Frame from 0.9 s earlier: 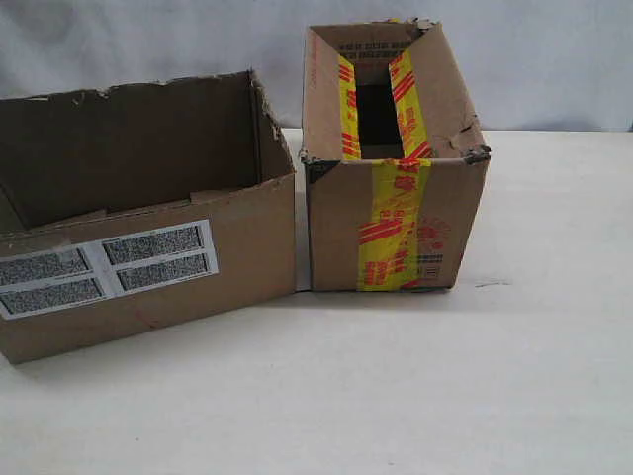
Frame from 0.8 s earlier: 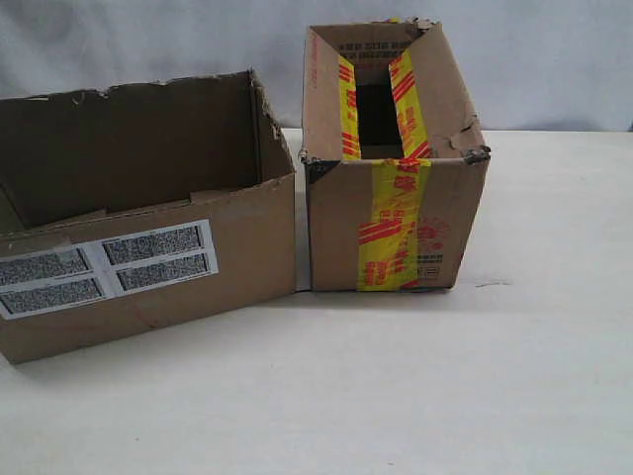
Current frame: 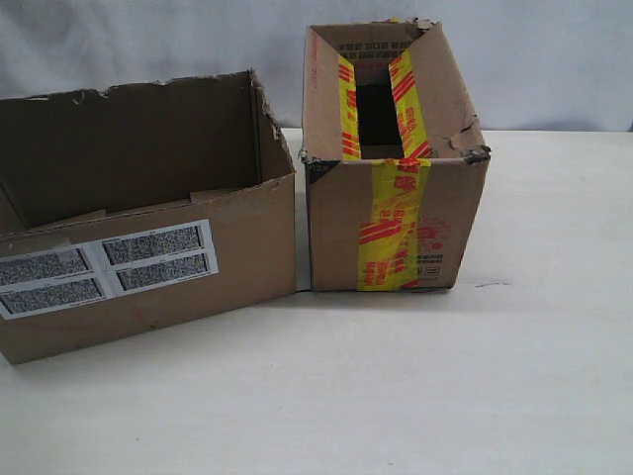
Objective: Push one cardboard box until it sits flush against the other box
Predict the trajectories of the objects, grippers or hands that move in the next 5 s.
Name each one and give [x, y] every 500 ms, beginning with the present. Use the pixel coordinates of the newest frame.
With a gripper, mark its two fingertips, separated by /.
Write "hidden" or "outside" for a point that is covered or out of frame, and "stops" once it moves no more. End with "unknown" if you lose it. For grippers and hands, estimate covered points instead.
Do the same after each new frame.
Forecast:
open cardboard box with barcode labels: [133, 211] [133, 211] [133, 211] [133, 211] [133, 213] [136, 223] [141, 246] [149, 268] [157, 290] [164, 305] [168, 292]
cardboard box with yellow tape: [388, 159] [388, 159] [388, 159] [388, 159] [388, 159] [396, 159] [401, 158] stops
robot's left gripper: outside outside outside outside outside outside outside [4, 230]/[4, 230] outside [33, 467]/[33, 467] [100, 446]/[100, 446]

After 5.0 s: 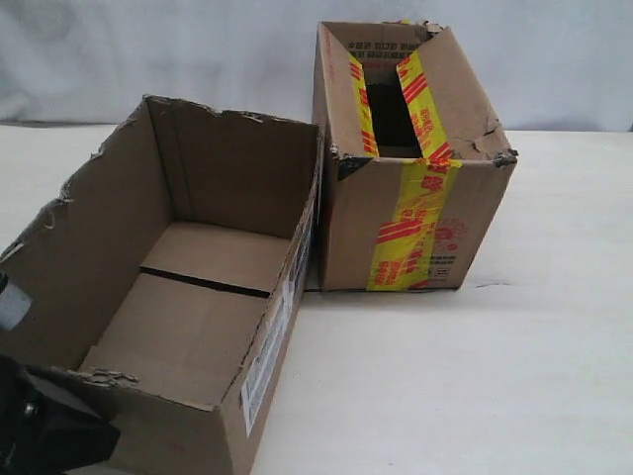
open cardboard box with barcode labels: [168, 292] [176, 263] [199, 208] [215, 171] [220, 155] stops
robot's left gripper: [100, 446]/[100, 446] [159, 385]/[159, 385] [226, 302]/[226, 302] [270, 249]/[270, 249] [283, 227]/[283, 227] [284, 177]/[284, 177] [45, 164]/[45, 164] outside [21, 286]/[21, 286] outside outside

